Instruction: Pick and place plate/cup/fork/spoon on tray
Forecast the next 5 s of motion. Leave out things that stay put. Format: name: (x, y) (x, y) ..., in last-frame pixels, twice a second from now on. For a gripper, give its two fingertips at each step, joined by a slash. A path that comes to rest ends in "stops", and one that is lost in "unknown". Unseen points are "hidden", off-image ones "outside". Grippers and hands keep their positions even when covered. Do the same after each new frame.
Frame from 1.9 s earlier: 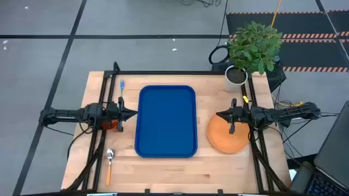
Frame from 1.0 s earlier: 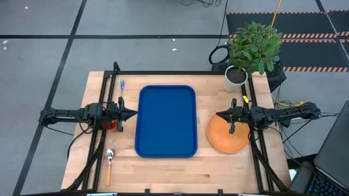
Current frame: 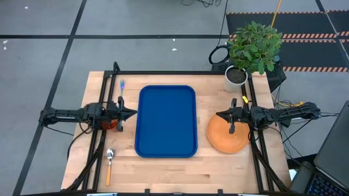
red translucent cup: (112, 124) (112, 124) (112, 124) (112, 124) (112, 124) (112, 124) (112, 124) (111, 126) (114, 130) (121, 125) (133, 108)
robot's left gripper: (138, 112)/(138, 112) (135, 109)/(135, 109) (130, 102)/(130, 102) (127, 101)/(127, 101) (114, 115)/(114, 115) (117, 118)/(117, 119) (115, 115)/(114, 123) (115, 119)/(115, 125) (114, 122)/(114, 123) (119, 118)/(119, 118) (129, 101)/(129, 101)

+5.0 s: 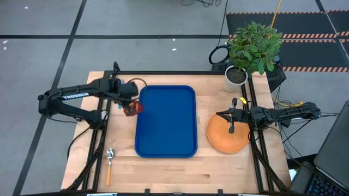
red translucent cup: (133, 108) (140, 96) (144, 95) (147, 95) (148, 94) (148, 95) (147, 94) stops
robot's left gripper: (129, 101)/(129, 101) (137, 91)/(137, 91) (143, 91)/(143, 91) (145, 88)/(145, 88) (146, 87)/(146, 87) (145, 86)/(145, 88) (141, 84)/(142, 86) (144, 80)/(145, 83) (164, 95)/(165, 98) (166, 124)/(166, 127) (165, 129)/(165, 132)

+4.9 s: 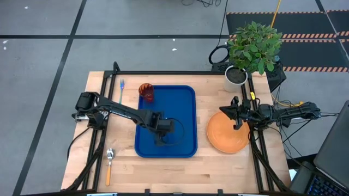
orange plate: (228, 132) (228, 132) (228, 132) (228, 132) (228, 131) (227, 131) (218, 130) (203, 128) (190, 126) (177, 124) (170, 123)
robot's left gripper: (164, 129)/(164, 132) (170, 119)/(171, 122) (161, 119)/(161, 122) (160, 125)/(160, 128) stops
robot's right gripper: (219, 110)/(219, 110) (219, 109)/(219, 109) (211, 108)/(211, 108) (211, 118)/(211, 116) (217, 113)/(216, 108) (218, 113)/(218, 110) (219, 111)/(219, 111) (209, 107)/(209, 107) (193, 104)/(193, 104) (181, 106)/(181, 106) (175, 105)/(175, 105)

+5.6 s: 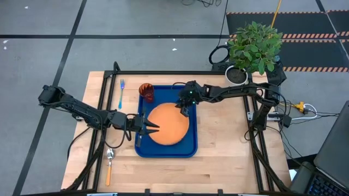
robot's left gripper: (159, 128)/(159, 131) (159, 130)/(159, 133) (159, 129)/(159, 133) (159, 130)/(159, 133) (159, 130)/(159, 133) (159, 130)/(158, 133) (159, 130)/(158, 133) (159, 130)/(158, 133) (159, 130)/(158, 133) (159, 130)/(158, 133) (157, 135)/(157, 138)
robot's right gripper: (174, 106)/(176, 102) (187, 116)/(188, 111) (172, 128)/(172, 122) (171, 131)/(170, 125) (168, 124)/(169, 118) (170, 125)/(170, 120) (168, 125)/(168, 120) (168, 123)/(168, 118) (168, 119)/(168, 114) (167, 122)/(168, 117) (173, 99)/(174, 93)

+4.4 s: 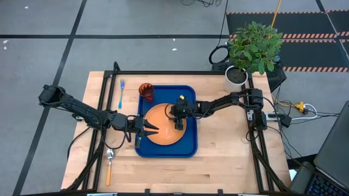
red translucent cup: (146, 93) (146, 93) (146, 93) (146, 93) (146, 93) (147, 93) (150, 91) (158, 88) (167, 87) (181, 93) (185, 99)
orange plate: (165, 124) (165, 124) (165, 124) (165, 124) (163, 125) (162, 126) (160, 126) (160, 123) (163, 122) (167, 127) (169, 134)
blue tray: (166, 121) (166, 121) (166, 121) (166, 121) (165, 122) (164, 123) (163, 123) (164, 122) (167, 122) (173, 128) (175, 134)
robot's left gripper: (159, 130)/(158, 133) (158, 132)/(158, 135) (155, 135)/(155, 138) (155, 142)/(155, 145) (154, 151)/(153, 154) (154, 150)/(153, 153) (153, 149)/(153, 152) (153, 150)/(153, 153) (153, 149)/(152, 152) (151, 147)/(150, 150) (141, 152)/(141, 156)
robot's right gripper: (168, 119)/(169, 114) (171, 105)/(172, 99) (182, 89)/(183, 84) (186, 85)/(187, 81) (178, 89)/(179, 84) (182, 91)/(182, 90) (189, 94)/(189, 93) (200, 101)/(200, 100) (206, 105)/(207, 105) (216, 119)/(216, 119) (218, 125)/(219, 125)

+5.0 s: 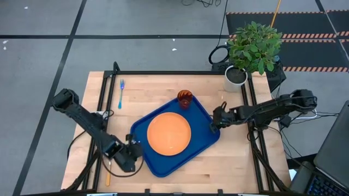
red translucent cup: (185, 99) (188, 98) (192, 97) (196, 99) (200, 103) (202, 103) (203, 102) (204, 102) stops
orange plate: (169, 134) (169, 130) (169, 127) (168, 125) (169, 125) (171, 126) (173, 126) (174, 126) stops
blue tray: (175, 134) (175, 132) (175, 129) (175, 127) (176, 128) (178, 128) (180, 128) (181, 129) (182, 129) stops
robot's left gripper: (141, 152)/(141, 156) (136, 146)/(137, 149) (136, 132)/(137, 134) (136, 121)/(137, 123) (137, 118)/(138, 121) (138, 120)/(140, 122) (140, 122)/(141, 124) (140, 122)/(142, 124) (142, 123)/(143, 126) stops
robot's right gripper: (218, 125)/(219, 125) (218, 126)/(219, 126) (216, 127)/(217, 126) (215, 135)/(216, 134) (213, 141)/(214, 140) (213, 141)/(215, 139) (215, 139)/(217, 136) (214, 140)/(218, 137) (218, 140)/(223, 137) (225, 137)/(230, 133) (213, 130)/(215, 125)

